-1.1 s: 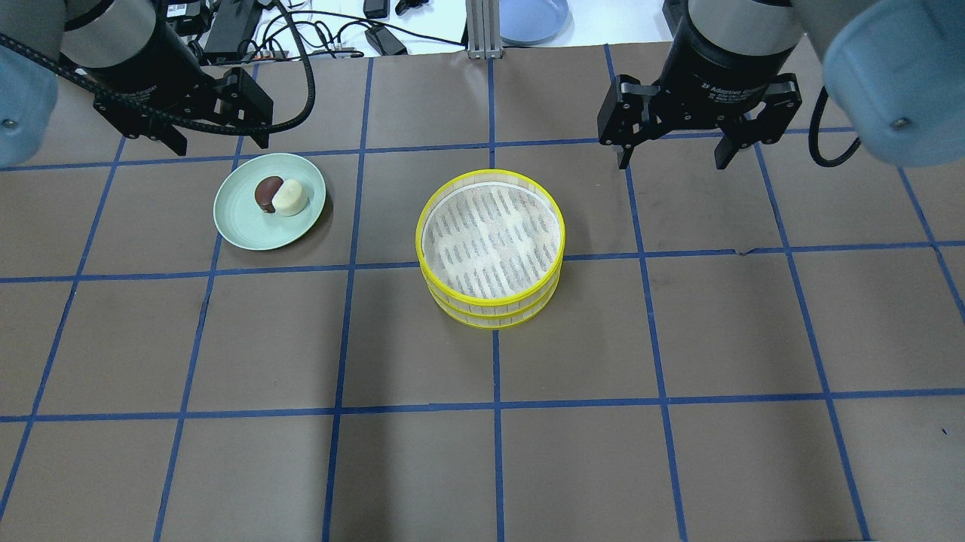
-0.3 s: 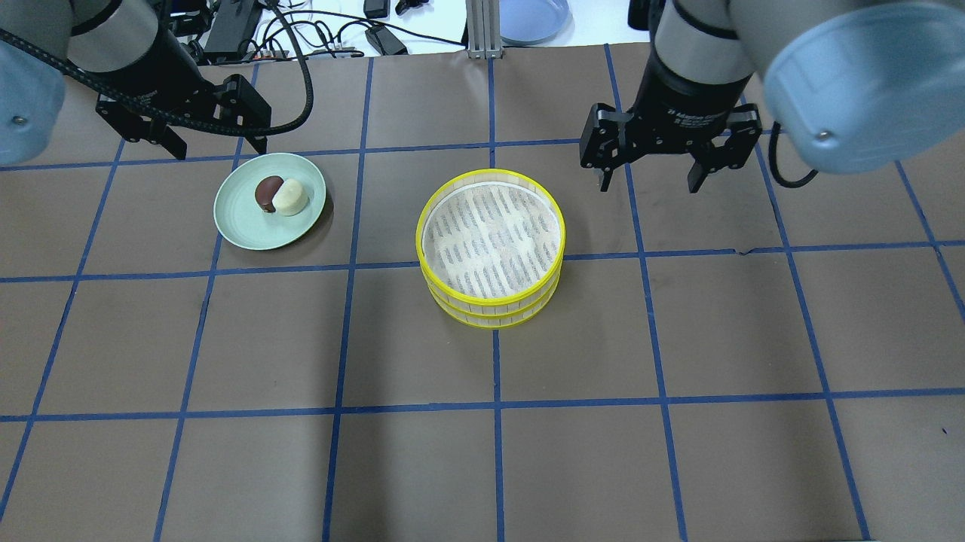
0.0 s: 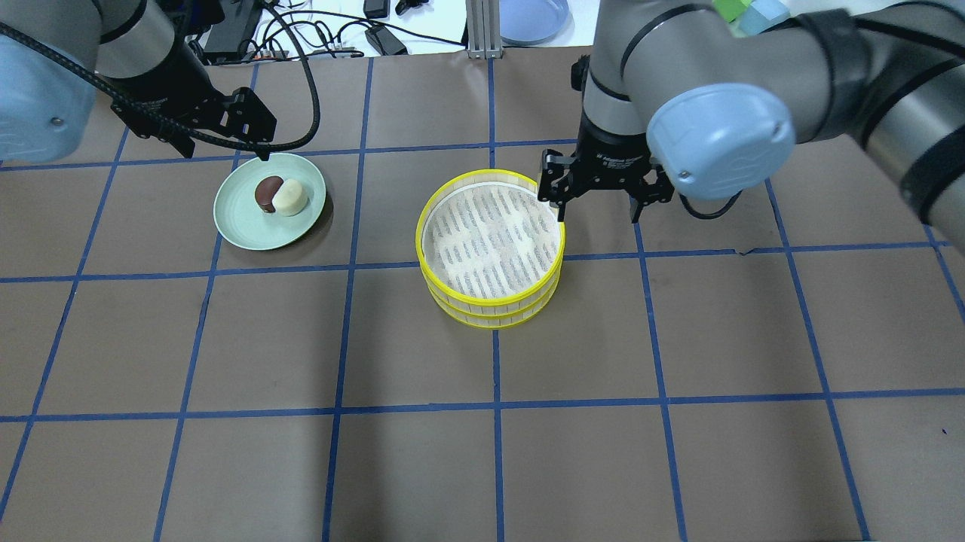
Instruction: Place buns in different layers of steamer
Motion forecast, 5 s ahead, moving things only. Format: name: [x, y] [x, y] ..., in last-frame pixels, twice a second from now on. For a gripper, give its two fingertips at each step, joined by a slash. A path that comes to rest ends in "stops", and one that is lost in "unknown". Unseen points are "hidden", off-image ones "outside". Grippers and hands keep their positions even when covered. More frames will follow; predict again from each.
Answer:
yellow-rimmed steamer tray: [490, 242] [490, 242] [494, 242] [510, 227] [618, 224] [679, 238] [689, 245] [701, 248] [700, 246] [683, 239] [627, 233]
white bun: [291, 197] [291, 197] [291, 197] [291, 197] [291, 197] [291, 197] [307, 169] [385, 185] [475, 230] [502, 244] [522, 230]
robot's left gripper: [196, 153]/[266, 155] [223, 129]/[279, 148] [259, 152]/[302, 174] [271, 175]/[301, 192] [281, 191]/[294, 199] [287, 192]/[288, 193] [296, 162]/[298, 163] [388, 169]/[389, 169] [470, 224]/[471, 224] [465, 243]/[492, 235] [372, 197]/[428, 190]
robot's right gripper: [565, 214]/[633, 216] [539, 238]/[592, 239] [560, 244]/[570, 244] [587, 228]/[592, 228] [699, 217]/[705, 217] [757, 225]/[763, 224] [763, 228]/[769, 227] [779, 235]/[785, 234] [779, 235]/[785, 234] [773, 233]/[779, 233] [705, 232]/[711, 232]

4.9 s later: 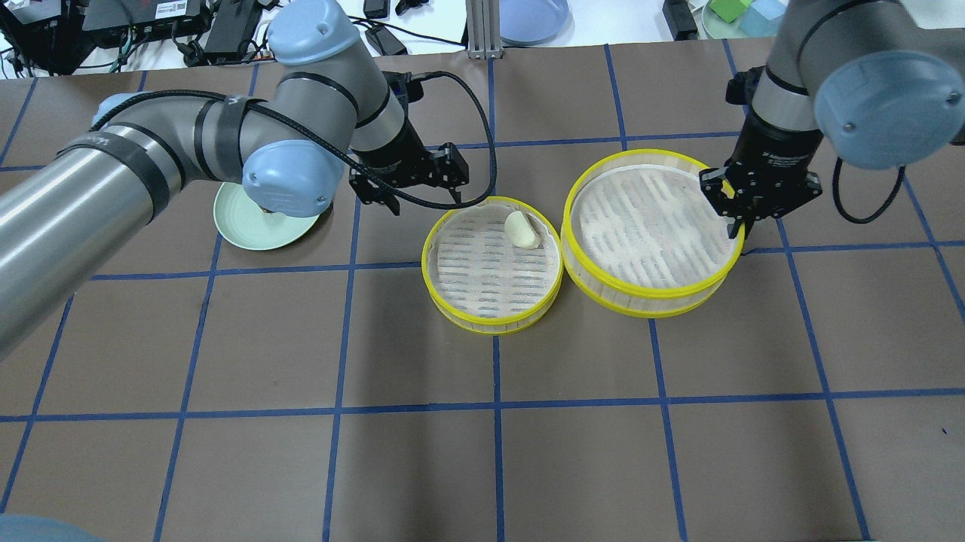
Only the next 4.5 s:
yellow-rimmed steamer tray: [653, 233] [553, 232] [486, 234] [487, 243] [490, 248] stops
brown bun: hidden hidden [270, 193] [270, 193] [266, 189] [258, 181] [294, 166] [402, 176] [421, 212] [440, 248]
robot's left gripper: [405, 212]/[457, 201] [281, 176]/[334, 178] [235, 172]/[283, 182] [247, 173]/[291, 184] [260, 188]/[287, 195] [261, 176]/[270, 178] [290, 156]/[297, 156] [403, 169]/[410, 167] [486, 225]/[492, 223] [474, 235]/[515, 220]
robot's right gripper: [732, 233]/[738, 234] [604, 229]/[610, 230] [550, 247]/[555, 248] [557, 252]/[562, 253] [562, 260]/[567, 260] [561, 256]/[572, 257] [548, 180]/[619, 191] [605, 168]/[696, 175] [662, 168]/[755, 163] [664, 171]/[756, 165]

